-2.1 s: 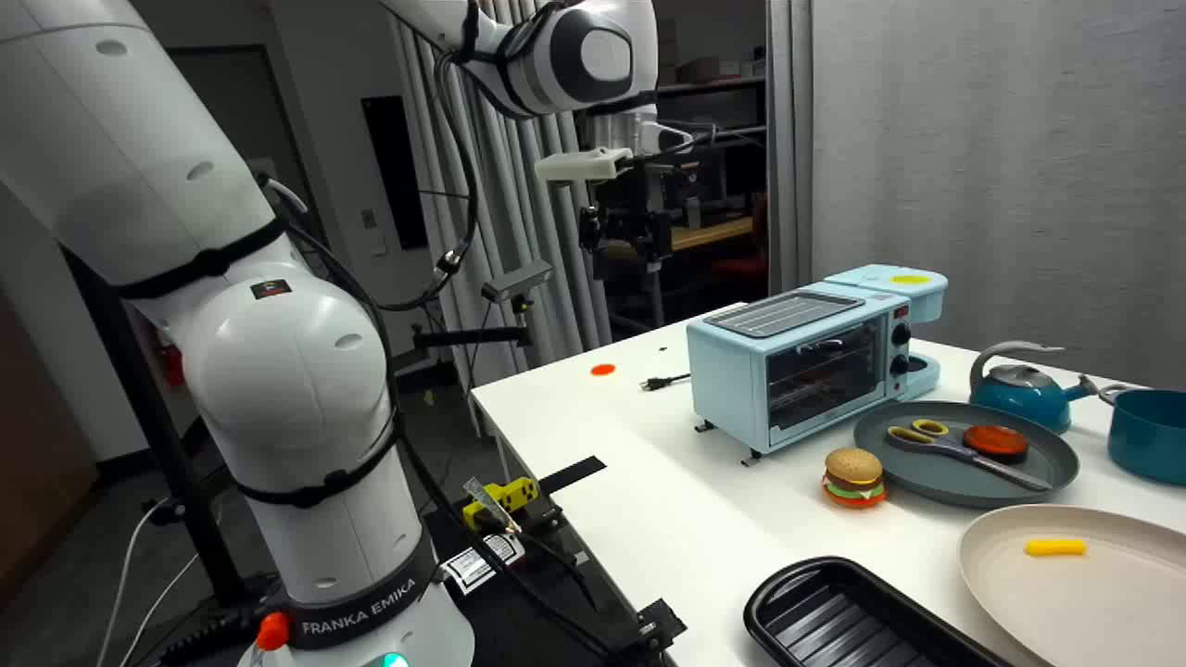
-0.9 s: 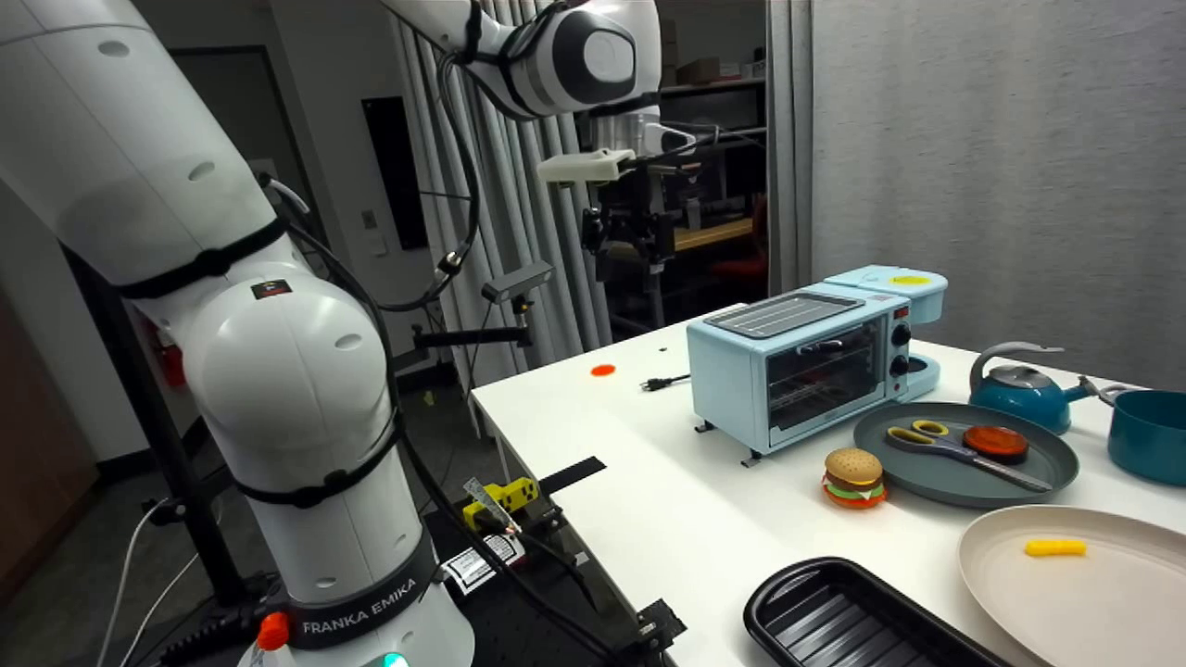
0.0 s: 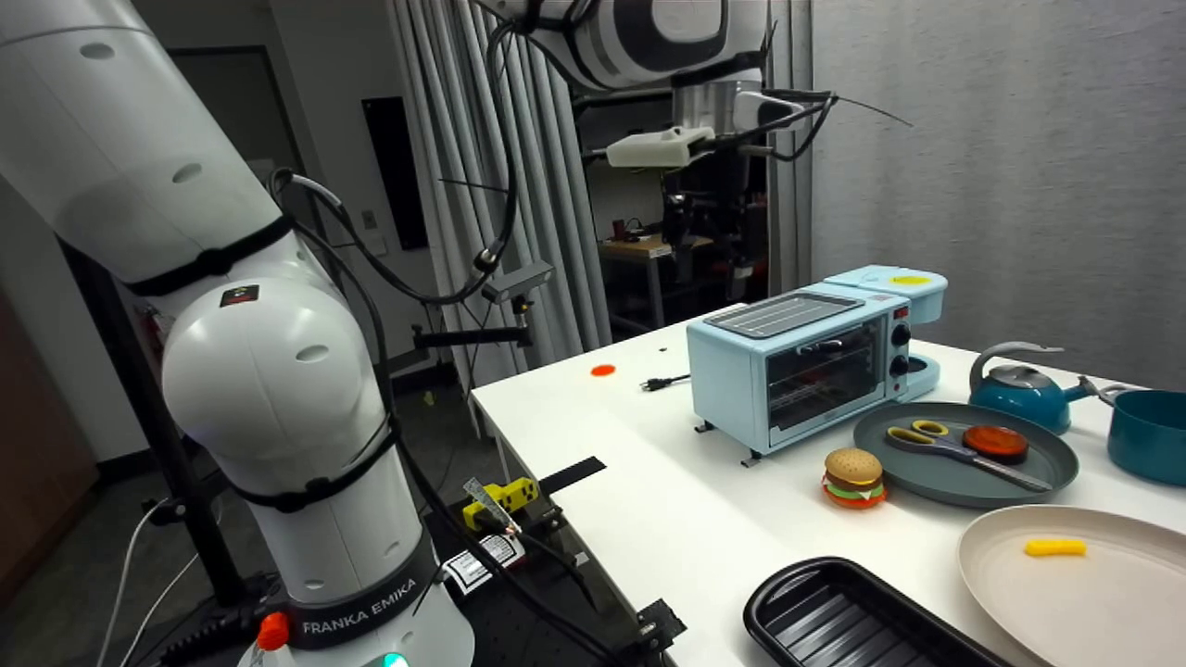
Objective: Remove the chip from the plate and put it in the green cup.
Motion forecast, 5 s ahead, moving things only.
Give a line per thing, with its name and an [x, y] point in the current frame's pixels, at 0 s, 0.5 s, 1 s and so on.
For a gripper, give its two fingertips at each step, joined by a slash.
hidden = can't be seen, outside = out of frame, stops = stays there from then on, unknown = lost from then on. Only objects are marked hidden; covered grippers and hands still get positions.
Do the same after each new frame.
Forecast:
gripper: [735, 296]/[687, 281] [819, 301]/[763, 283] [922, 314]/[854, 297] [960, 339]/[891, 319] [960, 337]/[891, 317] [979, 365]/[910, 340] [1038, 420]/[964, 384] [1099, 450]/[1018, 411] [1121, 485]/[1040, 443] [1118, 515]/[1038, 469] [1115, 544]/[1036, 494]

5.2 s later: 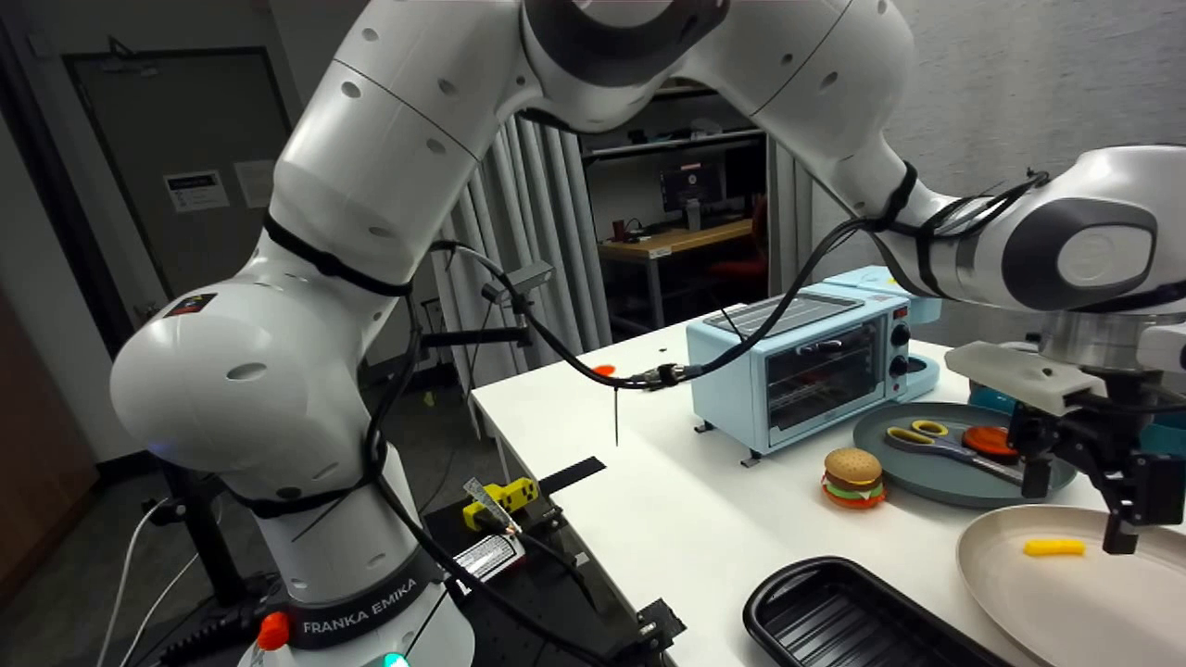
yellow chip: [1054, 548] [1054, 548] [1054, 548] [1054, 548] [1058, 550] [1081, 564] [1095, 571] [1128, 536] [1142, 538] hidden hidden
gripper: [1117, 551]/[1037, 500] [1129, 560]/[1048, 509] [1123, 574]/[1044, 522] [1119, 584]/[1041, 531] [1115, 598]/[1041, 543] [1099, 588]/[1065, 563] [1094, 579]/[1082, 570] [1131, 548]/[1116, 539] [1138, 540]/[1122, 530] [1184, 593]/[1167, 580] outside

